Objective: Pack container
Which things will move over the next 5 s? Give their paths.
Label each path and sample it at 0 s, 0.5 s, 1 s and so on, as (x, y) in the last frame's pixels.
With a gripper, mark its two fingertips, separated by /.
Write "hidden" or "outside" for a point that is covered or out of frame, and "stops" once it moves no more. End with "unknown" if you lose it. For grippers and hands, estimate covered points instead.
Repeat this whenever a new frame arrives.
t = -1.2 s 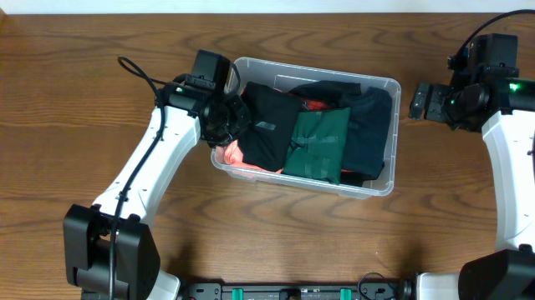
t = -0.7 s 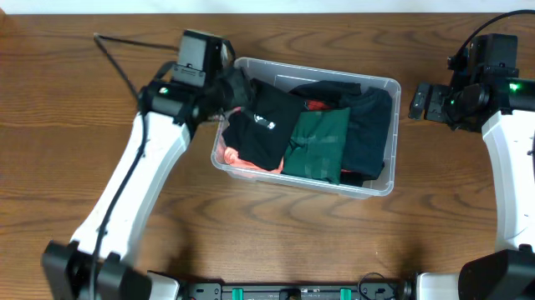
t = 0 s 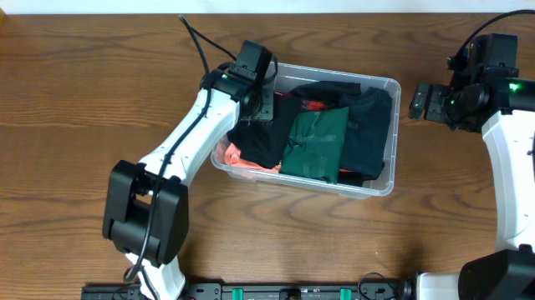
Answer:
robot's left gripper: (253, 106)/(268, 106) (211, 88)/(242, 88) (115, 98)/(159, 83) (106, 140)/(152, 122) (107, 191)/(153, 174) (111, 200)/(156, 183) (111, 200)/(156, 183) (111, 200)/(157, 183) (111, 200)/(157, 183) (111, 200)/(157, 183) (117, 199)/(160, 184)
robot's right gripper: (413, 106)/(458, 117) (399, 104)/(445, 109) (378, 80)/(424, 78) (398, 112)/(447, 114) (404, 186)/(453, 191) (402, 210)/(450, 215) (408, 190)/(459, 195) (399, 172)/(448, 173) stops

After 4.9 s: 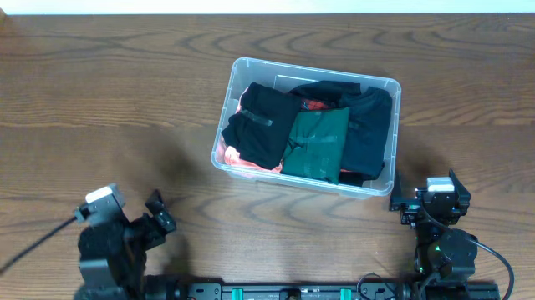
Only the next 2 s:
robot's left gripper: (113, 207)/(158, 190) (123, 168)/(166, 160) (133, 171)/(175, 165) stops

